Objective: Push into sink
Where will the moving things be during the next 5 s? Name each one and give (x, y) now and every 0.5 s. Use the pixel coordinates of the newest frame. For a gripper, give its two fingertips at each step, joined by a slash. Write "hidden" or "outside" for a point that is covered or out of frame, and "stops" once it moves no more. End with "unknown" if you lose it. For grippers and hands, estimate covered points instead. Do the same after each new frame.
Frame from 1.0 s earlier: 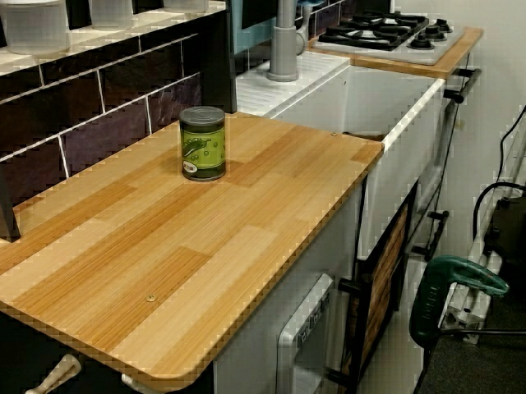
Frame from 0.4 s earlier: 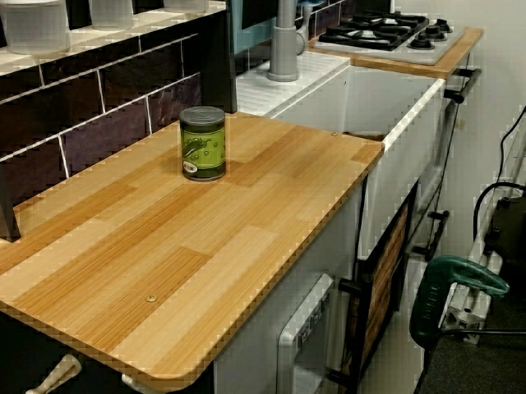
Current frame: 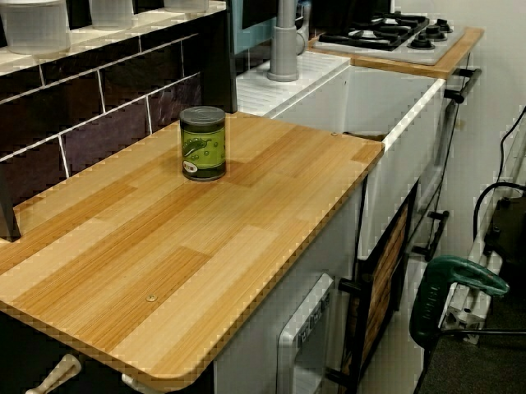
green can: (203, 144) (203, 144) (203, 144) (203, 144) (203, 144) (203, 144) (209, 140) (225, 130) (240, 120) stops
black robot gripper: outside outside (73, 167)/(144, 161) (98, 174)/(165, 167) (141, 186)/(201, 177) (165, 174)/(221, 162) (190, 159)/(244, 147) (216, 139)/(270, 130) (242, 120)/(296, 112) (203, 114)/(258, 108) (198, 121)/(252, 116)

